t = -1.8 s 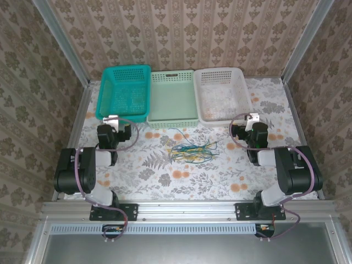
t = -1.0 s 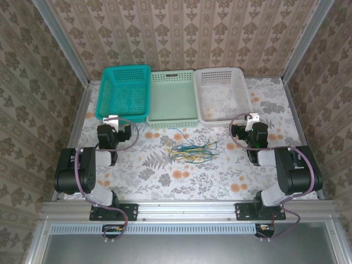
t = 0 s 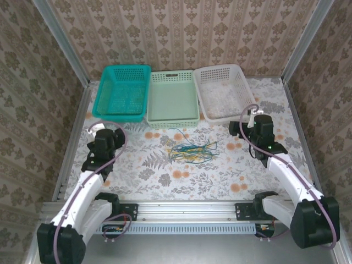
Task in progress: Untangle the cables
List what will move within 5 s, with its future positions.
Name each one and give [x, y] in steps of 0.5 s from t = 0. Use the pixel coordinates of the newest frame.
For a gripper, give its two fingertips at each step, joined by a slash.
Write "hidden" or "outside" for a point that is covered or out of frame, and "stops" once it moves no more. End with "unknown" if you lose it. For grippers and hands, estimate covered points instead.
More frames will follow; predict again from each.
white plastic basket: [224, 94] [224, 94] [224, 94] [224, 94] [226, 92] [229, 92] [237, 98] stops
robot's left gripper: [97, 140]/[116, 131] [107, 141]/[127, 135] [114, 120]/[134, 117] [124, 119]/[141, 119] [128, 117]/[146, 118] [128, 117]/[146, 118] [129, 117]/[147, 118] [164, 132]/[176, 143] [195, 155]/[199, 165] [198, 159]/[200, 164] [192, 150]/[197, 159]
robot's right gripper: [233, 123]/[251, 124] [227, 131]/[243, 132] [224, 111]/[240, 111] [249, 112]/[264, 114] [250, 107]/[262, 109] [254, 110]/[258, 110] [258, 121]/[269, 122] [250, 117]/[270, 118] [233, 132]/[248, 136] [229, 138]/[244, 142] [229, 138]/[244, 141]

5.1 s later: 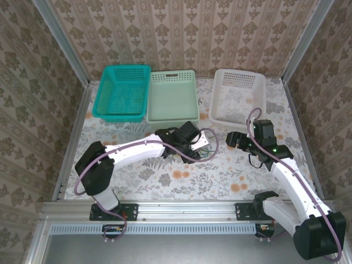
yellow cable: [187, 152] [187, 152] [188, 151] [190, 147] [188, 156] [185, 163] [184, 166] [184, 166] [183, 166] [184, 158] [185, 148]
yellow cable: [190, 155] [190, 155] [190, 153] [189, 150] [188, 157] [188, 164] [188, 167] [188, 167] [188, 167] [189, 161] [190, 154]
yellow cable: [187, 156] [187, 156] [186, 154] [184, 152] [181, 159] [177, 167] [174, 170] [174, 170] [173, 170] [174, 168] [175, 166]
blue and green cable bundle: [193, 150] [193, 150] [193, 149] [192, 148] [192, 153] [190, 156] [189, 158] [189, 158] [188, 158] stops
robot's left gripper: [192, 148]/[196, 157] [189, 154]/[193, 163] [190, 161]/[190, 161] [193, 149]/[193, 149] [192, 151]/[193, 152] [183, 146]/[185, 150] [173, 139]/[178, 146] [176, 155]/[181, 162] [177, 158]/[183, 163] [177, 159]/[180, 162] [181, 155]/[181, 155]
robot's right gripper: [229, 138]/[244, 141] [229, 138]/[244, 141] [229, 138]/[244, 141] [216, 142]/[230, 144] [201, 145]/[213, 148] [207, 142]/[207, 142] [211, 144]/[215, 144] [204, 148]/[213, 149] [204, 150]/[212, 151] [202, 149]/[211, 150] [202, 153]/[205, 154]

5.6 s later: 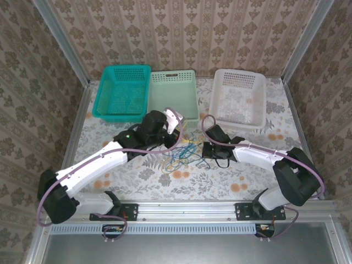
yellow cable: [187, 137] [185, 131] [190, 133] [190, 136] [189, 135] [188, 134] [186, 133] [182, 130] [178, 128] [176, 125] [176, 123]
yellow cable: [192, 146] [193, 144] [193, 144] [193, 144] [193, 144] [193, 144] [196, 145] [201, 147] [206, 149] [210, 153] [214, 158]
robot's left gripper: [180, 132]/[180, 132] [172, 128]/[172, 128] [176, 134]/[176, 134] [176, 133]/[176, 133] [178, 132]/[178, 132] [182, 135]/[182, 135] [177, 129]/[177, 129] [167, 129]/[168, 129] [163, 128]/[163, 128] [161, 126]/[161, 126] [161, 125]/[161, 125]
robot's right gripper: [206, 152]/[206, 152] [211, 151]/[212, 151] [205, 147]/[216, 146] [214, 151]/[226, 151] [201, 151]/[213, 149] [182, 150]/[195, 144] [189, 146]/[190, 146] [211, 139]/[211, 139] [213, 149]/[213, 149] [203, 152]/[218, 150] [207, 148]/[222, 146]

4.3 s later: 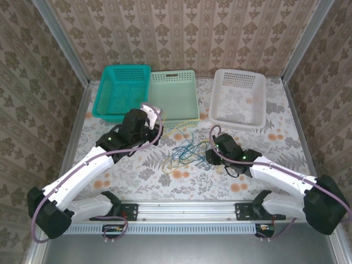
yellow cable: [176, 126] [175, 123] [178, 123] [179, 128] [181, 132] [183, 135] [186, 137] [193, 137] [200, 137] [206, 139] [204, 138]
yellow cable: [208, 152] [213, 155] [216, 161] stops
robot's left gripper: [161, 127]/[161, 127] [161, 126]/[161, 126] [164, 126]/[164, 126] [164, 133]/[164, 133] [168, 134]/[168, 134] [172, 135]/[172, 135] [168, 132]/[176, 138] [179, 133]/[190, 145] [198, 137]/[206, 150] [202, 134]/[209, 147] [207, 136]/[208, 137]
robot's right gripper: [208, 154]/[215, 153] [205, 150]/[221, 148] [203, 148]/[218, 147] [208, 132]/[218, 135] [205, 126]/[211, 129] [205, 123]/[208, 125] [207, 124]/[207, 124] [210, 120]/[210, 120] [215, 119]/[215, 120] stops

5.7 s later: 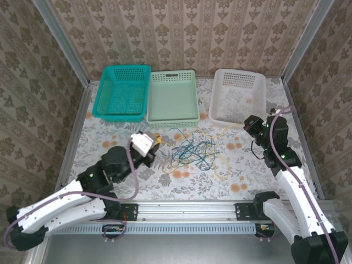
yellow cable: [199, 134] [183, 124] [167, 114] [151, 103] [142, 100] [133, 96] [124, 92] [125, 92] [126, 97] [126, 102] [127, 102]
robot's left gripper: [159, 137]/[159, 137] [128, 137]/[128, 137] [126, 130]/[126, 130] [86, 95]/[86, 95] [85, 88]/[85, 88] [91, 85]/[91, 85] [86, 92]/[86, 92] [103, 90]/[103, 90] [109, 91]/[117, 89] [103, 92]/[122, 87] [105, 98]/[122, 92]
robot's right gripper: [248, 118]/[249, 118] [257, 121]/[257, 121] [237, 119]/[237, 119] [198, 93]/[199, 93] [160, 74]/[160, 74] [152, 65]/[158, 73] [148, 68]/[156, 76] [148, 72]/[157, 79] [160, 81]/[172, 84] [181, 92]/[195, 93] [197, 108]/[212, 108]

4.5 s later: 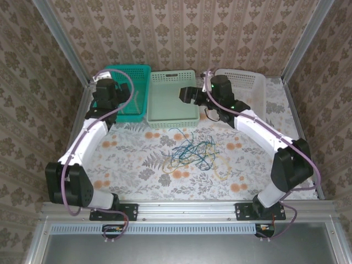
yellow cable: [216, 161] [216, 161] [216, 161] [216, 161] [216, 161] [212, 149] [208, 136] [204, 126] [200, 126] [196, 141] [188, 129]
robot's left gripper: [103, 92]/[122, 87] [105, 98]/[121, 92] [139, 116]/[156, 118] [157, 134]/[171, 141] [156, 133]/[171, 139] [155, 133]/[170, 139] [153, 130]/[168, 136] [173, 132]/[186, 144] [195, 132]/[200, 140] [198, 132]/[198, 132] [186, 116]/[186, 116]
robot's right gripper: [180, 92]/[194, 93] [197, 108]/[212, 108] [207, 130]/[222, 130] [221, 157]/[234, 159] [221, 165]/[231, 165] [221, 150]/[222, 150] [212, 136]/[212, 136] [208, 128]/[208, 128] [206, 126]/[206, 126] [211, 123]/[222, 124] [211, 146]/[224, 147]

